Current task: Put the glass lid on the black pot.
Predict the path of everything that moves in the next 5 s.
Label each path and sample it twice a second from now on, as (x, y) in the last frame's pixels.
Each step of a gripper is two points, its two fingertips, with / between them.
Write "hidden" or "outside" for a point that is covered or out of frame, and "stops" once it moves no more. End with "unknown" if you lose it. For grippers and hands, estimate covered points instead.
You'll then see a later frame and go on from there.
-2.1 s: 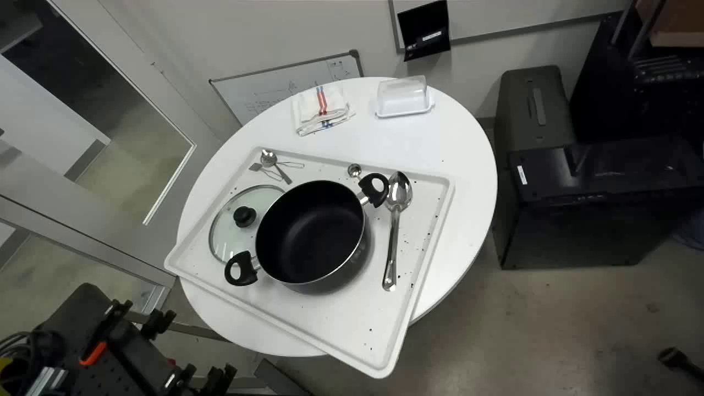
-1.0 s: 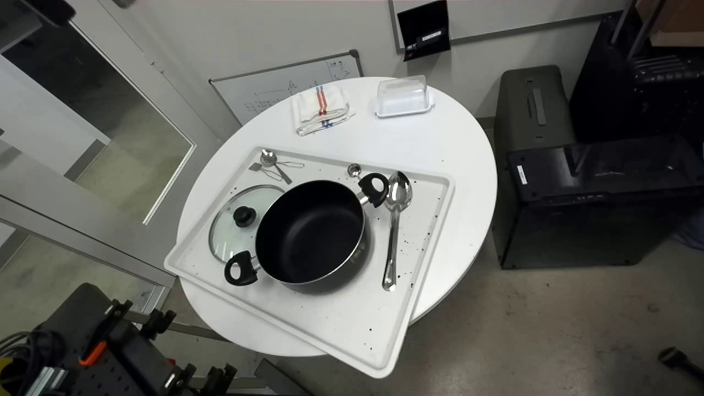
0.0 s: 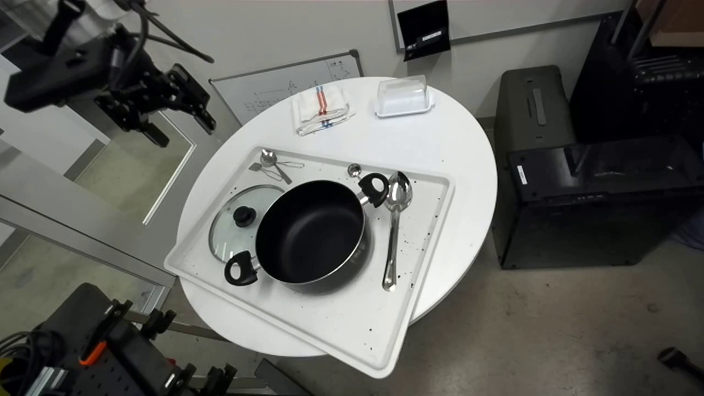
glass lid with black knob: (251, 224) (251, 224) (251, 224) (251, 224) (251, 224) (252, 224) (255, 222) (252, 219) (238, 210) (223, 200) (228, 199)
gripper: (215, 132)/(171, 145) (233, 172)/(195, 187) (248, 197)/(215, 214) (249, 208)/(219, 226) (254, 211)/(226, 228) (259, 208)/(235, 224) (257, 211)/(243, 220) (255, 209)/(241, 218) (245, 199)/(230, 208) (226, 187)/(210, 197) (222, 182)/(205, 192)

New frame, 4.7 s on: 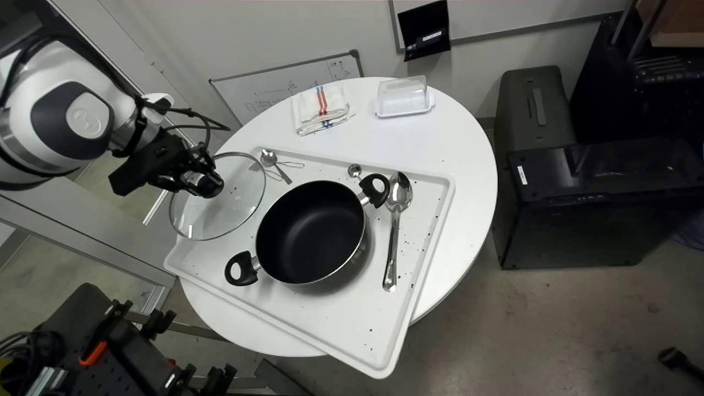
glass lid with black knob: (217, 196) (239, 202) (260, 209) (283, 216) (299, 222) (305, 225) stops
gripper: (220, 183)/(203, 193) (230, 183)/(212, 192) (259, 193)/(240, 200) (286, 205)/(266, 210) (302, 212)/(282, 216) (308, 217)/(289, 220) stops

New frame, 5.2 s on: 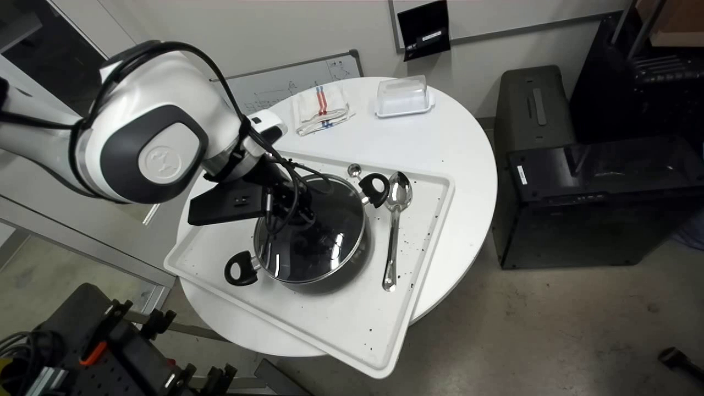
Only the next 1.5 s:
gripper: (311, 220)/(292, 223) (310, 224)/(291, 227) (312, 225)/(288, 228) (313, 210)/(276, 216)

